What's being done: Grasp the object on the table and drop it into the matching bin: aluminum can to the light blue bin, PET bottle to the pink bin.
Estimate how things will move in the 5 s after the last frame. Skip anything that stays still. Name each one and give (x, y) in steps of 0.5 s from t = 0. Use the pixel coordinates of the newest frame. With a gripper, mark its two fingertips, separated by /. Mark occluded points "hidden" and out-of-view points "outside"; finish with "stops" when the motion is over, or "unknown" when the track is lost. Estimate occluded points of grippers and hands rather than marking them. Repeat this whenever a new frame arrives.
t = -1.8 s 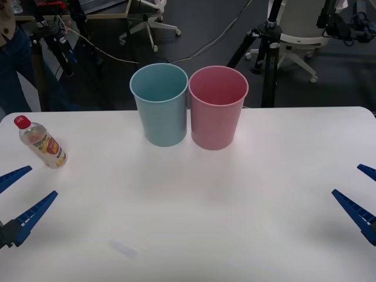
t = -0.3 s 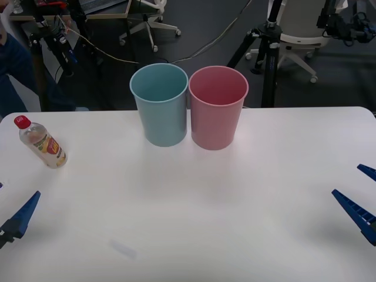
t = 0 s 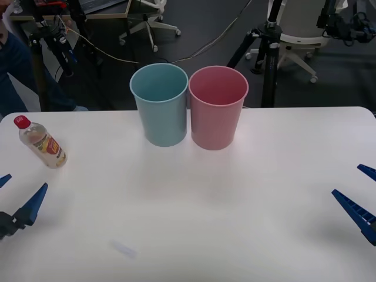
PET bottle with red cap: (43, 145) (43, 145) (43, 145) (43, 145) (43, 145) (43, 142) (44, 140) (45, 142) (47, 151) (49, 159) (53, 160)
robot's left gripper: (44, 186)/(10, 177) (46, 174)/(14, 168) (53, 164)/(21, 160) (57, 154)/(26, 151) (56, 142)/(24, 140) (59, 135)/(28, 134) (54, 131)/(38, 131) (50, 131)/(43, 131) (47, 137)/(39, 136) (56, 151)/(50, 150) (66, 153)/(59, 150)

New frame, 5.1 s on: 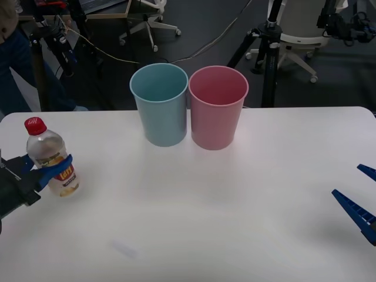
PET bottle with red cap: (54, 160) (66, 154) (92, 129) (126, 85) (159, 47) (187, 29) (209, 24) (219, 26) (225, 31) (230, 40) (213, 99)
robot's left gripper: (66, 154)/(60, 149) (81, 150)/(75, 144) (109, 128)/(104, 121) (144, 88)/(139, 82) (177, 43)/(171, 38) (204, 23)/(197, 19) (224, 16)/(217, 13) (232, 18)/(224, 15) (240, 26)/(232, 23) (249, 29)/(232, 23) (262, 30)/(227, 20)

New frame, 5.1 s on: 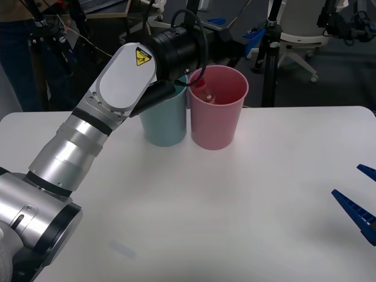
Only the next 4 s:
robot's left gripper: (262, 30)/(227, 20) (262, 30)/(227, 20) (252, 34)/(219, 21) (219, 31)/(192, 16) (179, 41)/(162, 21) (139, 55)/(124, 31) (94, 72)/(79, 50) (64, 97)/(46, 73) (50, 137)/(28, 114)

